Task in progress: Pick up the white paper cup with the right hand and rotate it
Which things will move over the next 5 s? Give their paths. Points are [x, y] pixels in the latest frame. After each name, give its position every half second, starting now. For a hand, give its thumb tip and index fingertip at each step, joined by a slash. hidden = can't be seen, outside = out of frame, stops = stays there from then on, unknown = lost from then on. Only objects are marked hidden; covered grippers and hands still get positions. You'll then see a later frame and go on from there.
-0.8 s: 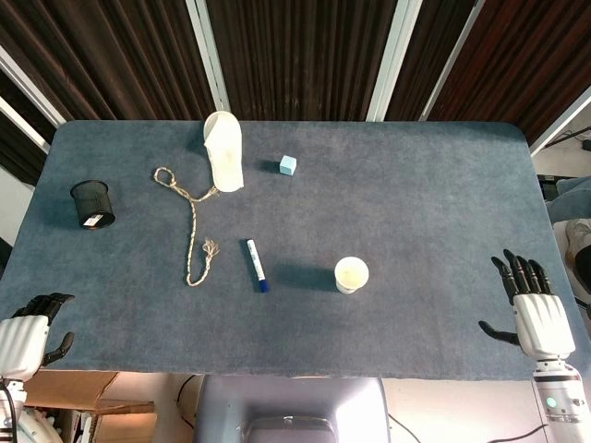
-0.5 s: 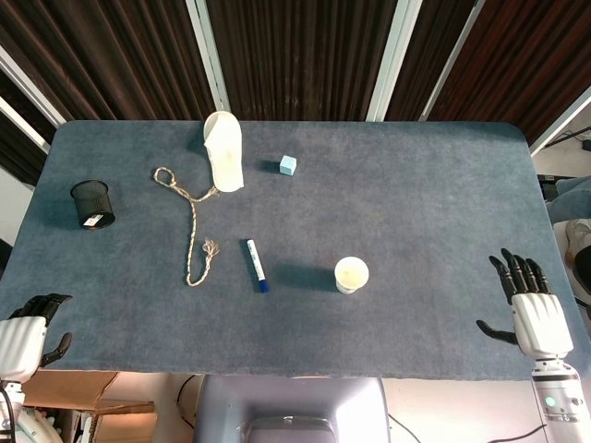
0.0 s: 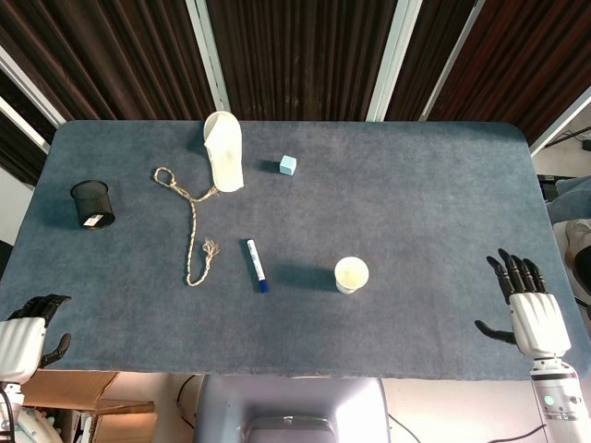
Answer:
white paper cup: [351, 275] [351, 275] [351, 275] [351, 275] [351, 275] [352, 277] [360, 272] [388, 267] [396, 267] stops
right robot hand: [476, 321]/[488, 257] [434, 316]/[436, 251] [395, 310]/[389, 246] [367, 301]/[361, 241] [355, 294]/[348, 242] [352, 291]/[348, 255] [359, 287]/[356, 254] [391, 282]/[378, 247] [398, 281]/[382, 248] [400, 283]/[379, 242] [414, 288]/[398, 243]

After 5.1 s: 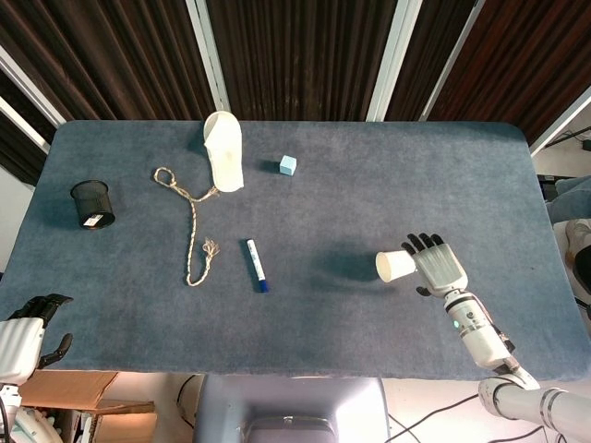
right robot hand: [417, 289]/[403, 244] [414, 283]/[403, 244] [409, 280]/[402, 246] [408, 278]/[400, 248] [409, 275]/[399, 248] [418, 266]/[397, 248] [424, 255]/[391, 248] [418, 251]/[383, 247] [422, 253]/[375, 239] [430, 275]/[398, 231] [460, 291]/[461, 227]

